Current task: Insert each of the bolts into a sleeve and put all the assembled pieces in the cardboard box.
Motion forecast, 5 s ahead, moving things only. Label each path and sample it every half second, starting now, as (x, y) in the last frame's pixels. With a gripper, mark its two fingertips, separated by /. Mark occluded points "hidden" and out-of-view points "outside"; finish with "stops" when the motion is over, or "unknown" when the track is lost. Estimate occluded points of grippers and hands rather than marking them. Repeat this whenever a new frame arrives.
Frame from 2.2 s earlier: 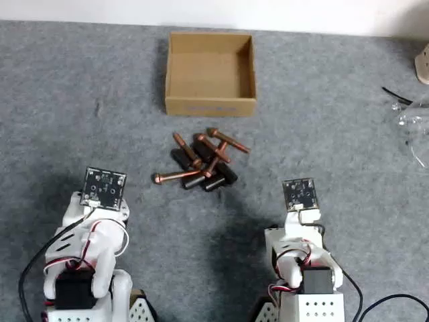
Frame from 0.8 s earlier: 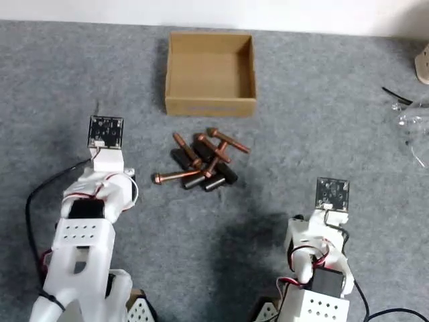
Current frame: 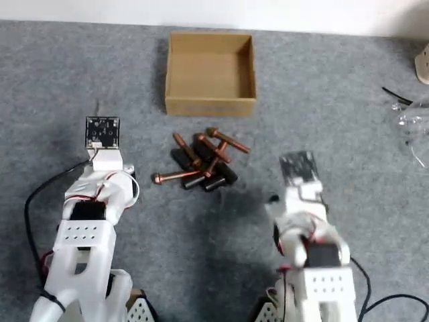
right gripper: (271, 198)/(278, 196) (236, 170)/(246, 166) (214, 153)/(227, 147) (213, 151)/(228, 144) (209, 151)/(225, 144) (213, 163)/(229, 156) (217, 172)/(233, 164) (215, 176)/(232, 167) (215, 179)/(233, 169) stops

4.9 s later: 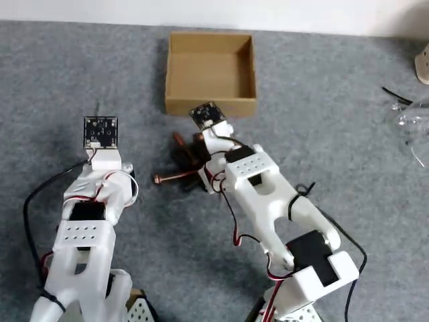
black sleeve: (212, 183) (205, 187) (205, 187) (205, 187) (205, 187) (204, 188) (202, 188) (201, 187) stops
right gripper: (214, 180)/(232, 170) (217, 180)/(236, 172) (227, 182)/(246, 176) (229, 180)/(248, 176) (224, 186)/(243, 179) (214, 185)/(233, 178) (209, 185)/(228, 178) (206, 186)/(225, 178) (207, 182)/(226, 177) (210, 180)/(227, 176) (214, 179)/(228, 176)

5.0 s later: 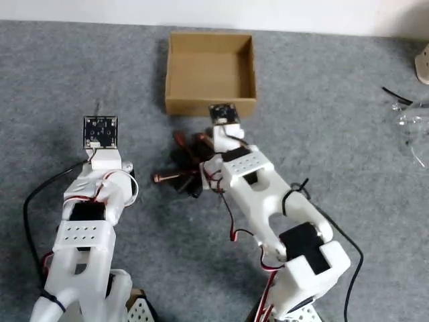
black sleeve: hidden hidden hidden (257, 185) (263, 188) (271, 195) (271, 195) (271, 195) (271, 194) (271, 192) (284, 189)
left gripper: (111, 170)/(121, 171) (111, 170)/(121, 171) (111, 170)/(121, 171) (111, 170)/(121, 171) (111, 170)/(121, 171) (117, 173)/(127, 174) (121, 186)/(129, 188) (120, 198)/(128, 200) (130, 187)/(137, 189) (155, 158)/(162, 160) (194, 148)/(210, 148)
right gripper: (214, 179)/(228, 176) (225, 178)/(236, 176) (237, 180)/(249, 178) (250, 182)/(263, 180) (256, 185)/(269, 182) (264, 191)/(278, 188) (264, 191)/(278, 188) (264, 191)/(278, 188) (264, 190)/(278, 188) (265, 188)/(278, 185) (277, 184)/(290, 182)

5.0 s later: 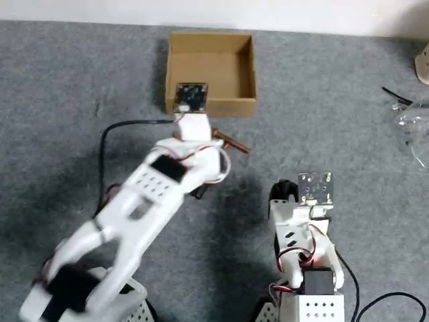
left gripper: (194, 148)/(210, 148) (217, 142)/(235, 138) (217, 142)/(236, 134) (217, 140)/(235, 132) (207, 138)/(223, 130) (212, 139)/(225, 133) (215, 139)/(225, 135) (220, 124)/(230, 121) (227, 99)/(237, 97) (213, 96)/(223, 96) (167, 129)/(179, 129)

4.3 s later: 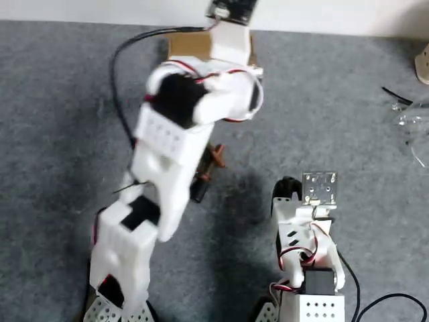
black sleeve: (288, 187) (288, 187) (288, 187) (288, 187) (288, 187) (282, 187) (273, 188) (228, 190) (218, 184) stops
copper bolt: hidden hidden hidden (119, 176) (132, 169) (141, 139) (142, 128) (163, 134) (185, 152) (184, 146) (184, 140)
left gripper: (231, 83)/(241, 83) (186, 116)/(197, 116) (140, 149)/(152, 149) (116, 180)/(128, 181) (127, 171)/(140, 172) (137, 140)/(150, 139) (138, 130)/(153, 126) (159, 138)/(174, 134) (180, 156)/(194, 152) (180, 150)/(196, 146) (180, 145)/(197, 140)
right gripper: (280, 182)/(294, 180) (280, 182)/(294, 180) (280, 182)/(294, 180) (280, 182)/(294, 180) (280, 182)/(294, 180) (275, 182)/(289, 180) (266, 183)/(280, 180) (220, 187)/(232, 180) (208, 182)/(220, 172) stops

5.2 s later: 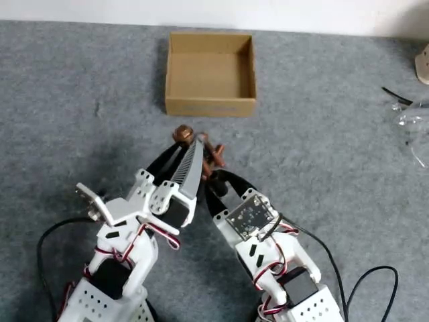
black sleeve: (217, 184) (215, 187) (214, 190) (213, 191) (213, 191) (215, 190) (215, 189) (212, 190) (209, 190) (211, 190) (214, 190)
copper bolt: (184, 138) (187, 142) (189, 144) (189, 145) (189, 146) (188, 148) (190, 149) (190, 148) (190, 146) (195, 157) (200, 169)
left gripper: (180, 143)/(198, 138) (183, 147)/(200, 142) (184, 150)/(201, 146) (184, 150)/(201, 146) (185, 152)/(200, 148) (185, 153)/(199, 150) (186, 154)/(201, 151) (186, 152)/(201, 149) (186, 151)/(201, 148) (191, 161)/(207, 158) (197, 172)/(213, 170)
right gripper: (207, 182)/(219, 172) (205, 186)/(217, 175) (203, 189)/(214, 178) (202, 189)/(214, 178) (202, 189)/(214, 179) (204, 189)/(215, 178) (205, 188)/(216, 177) (202, 189)/(213, 177) (200, 190)/(210, 178) (202, 189)/(213, 177) (206, 187)/(218, 177)

